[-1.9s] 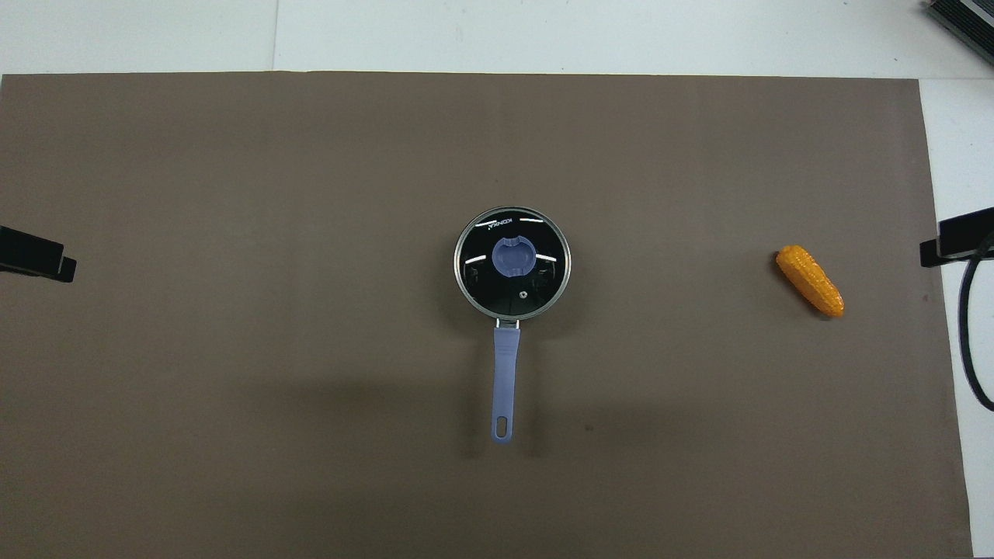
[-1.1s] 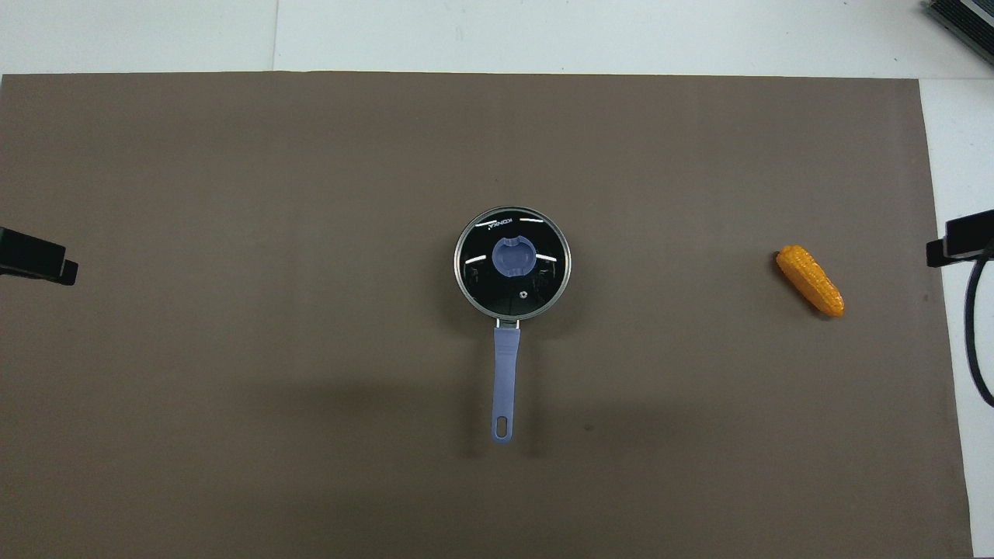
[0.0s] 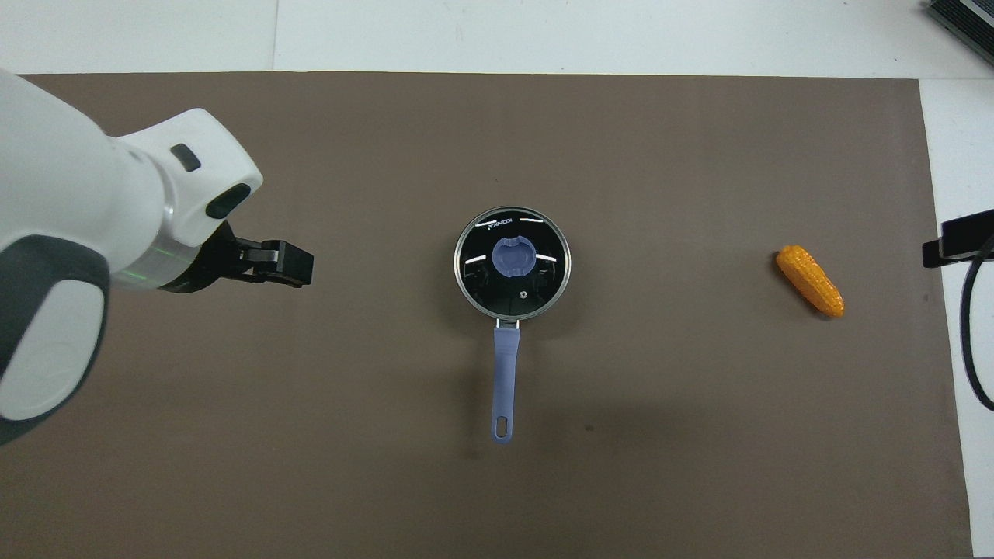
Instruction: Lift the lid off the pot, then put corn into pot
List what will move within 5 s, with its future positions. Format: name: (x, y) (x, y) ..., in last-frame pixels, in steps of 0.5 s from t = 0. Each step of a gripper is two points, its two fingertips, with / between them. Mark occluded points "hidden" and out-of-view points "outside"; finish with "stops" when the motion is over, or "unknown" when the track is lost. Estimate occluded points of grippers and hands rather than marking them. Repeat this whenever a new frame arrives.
glass lid with blue knob: (513, 262) (513, 262) (513, 262) (513, 262) (513, 262) (513, 262) (513, 262) (515, 254) (415, 231) (309, 233) (250, 252)
yellow corn cob: (809, 281) (809, 281) (809, 281) (809, 281) (809, 281) (814, 276) (827, 263) (848, 248) (851, 239) (757, 236) (666, 239)
robot's left gripper: (311, 273)/(227, 268) (428, 263)/(355, 259) (511, 253)/(445, 251) (538, 265)/(476, 261) (544, 266)/(483, 264) (540, 257)/(481, 256) (533, 256)/(491, 257) (527, 232)/(482, 235) (419, 211)/(374, 216) (321, 221)/(277, 224) (242, 252)/(200, 254)
robot's right gripper: outside/(931, 256) outside/(908, 252) (984, 248)/(905, 246) (920, 282)/(859, 286) (872, 281)/(817, 286) (840, 280)/(804, 283) (839, 266)/(820, 268) (876, 250)/(854, 251) (885, 245)/(862, 245) (773, 244)/(750, 243) (640, 246)/(617, 244)

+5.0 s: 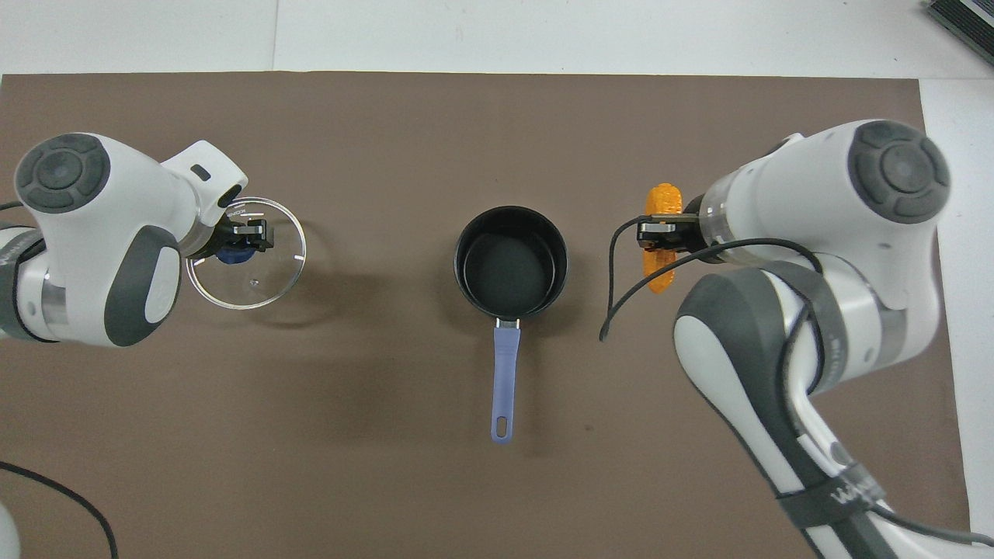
glass lid with blue knob: (247, 253) (206, 281) stops
yellow corn cob: (662, 239) (561, 245) (520, 250) (517, 255) (510, 265) stops
robot's left gripper: (239, 254)/(197, 256) (207, 276)/(158, 276) (224, 250)/(164, 250) (191, 225)/(122, 224) (137, 241)/(57, 236) (106, 257)/(19, 248) (108, 258)/(22, 248) (105, 261)/(19, 251) (100, 266)/(13, 259) (93, 262)/(5, 256) (93, 270)/(5, 265)
robot's right gripper: (634, 246)/(612, 244) (549, 249)/(527, 247) (531, 256)/(510, 255) (529, 262)/(509, 262) (546, 262)/(493, 260) (561, 241)/(502, 236) (700, 199)/(633, 182) (878, 222)/(799, 200) (992, 284)/(901, 259) outside/(905, 263) outside/(909, 244)

